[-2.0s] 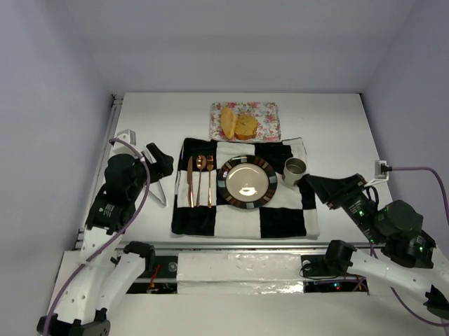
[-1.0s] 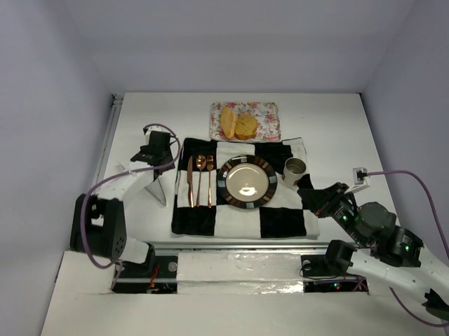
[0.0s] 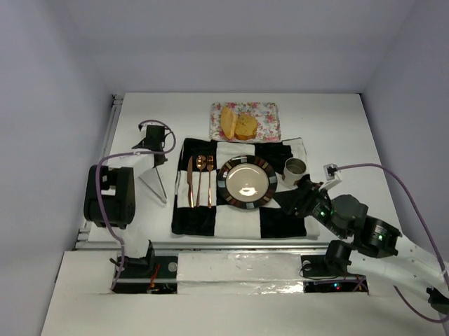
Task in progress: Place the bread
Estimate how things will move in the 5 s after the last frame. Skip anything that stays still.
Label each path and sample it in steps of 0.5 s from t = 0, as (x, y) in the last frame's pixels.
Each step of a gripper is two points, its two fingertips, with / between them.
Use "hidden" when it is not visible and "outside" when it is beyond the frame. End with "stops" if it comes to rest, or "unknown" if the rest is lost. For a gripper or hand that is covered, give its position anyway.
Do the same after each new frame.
metal tongs: (147, 173) (147, 144) (181, 162) (186, 169) (189, 169) (200, 159) (227, 143) (244, 131) (246, 130) (244, 131) (248, 160)
long bread piece: (229, 123) (229, 123) (229, 123) (229, 123) (229, 123) (229, 123) (229, 123) (229, 123) (229, 123) (229, 122) (228, 145)
robot's left gripper: (154, 161)/(154, 161) (156, 128)/(156, 128) (184, 149)/(184, 149) (187, 158)/(187, 158) (191, 161)/(191, 162) (192, 156)/(197, 165) (177, 155)/(193, 159) (164, 168)/(185, 170) stops
robot's right gripper: (272, 191)/(283, 192) (223, 191)/(236, 189) (193, 187)/(203, 182) (180, 193)/(187, 189) (178, 193)/(181, 192) (189, 181)/(192, 181) (217, 160)/(222, 163) (238, 148)/(246, 150) (241, 146)/(250, 148) (239, 148)/(245, 149) (246, 155)/(251, 156)

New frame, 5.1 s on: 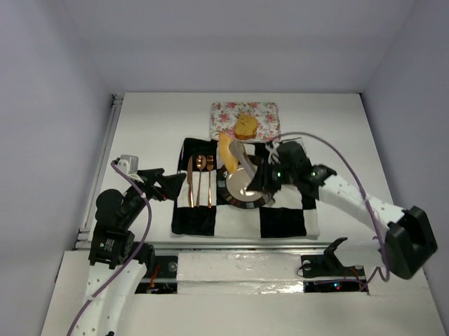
metal tongs: (250, 170) (256, 196) (253, 167) (260, 136) (260, 139) (264, 144) (280, 167) (284, 193) (289, 169) (322, 136) (328, 136)
long bread piece: (228, 153) (234, 184) stops
round seeded bread slice: (246, 127) (246, 127) (246, 127) (245, 127) (244, 127) (247, 129) (260, 145) (260, 179) stops
robot's right gripper: (246, 188)/(251, 189) (249, 220)/(256, 221) (245, 183)/(253, 184) (251, 149)/(258, 153) (250, 155)/(256, 158) (253, 152)/(256, 154) (273, 190)/(276, 191) (272, 219)/(275, 220) (275, 190)/(282, 192) (309, 148)/(315, 152) (318, 151)/(325, 153)

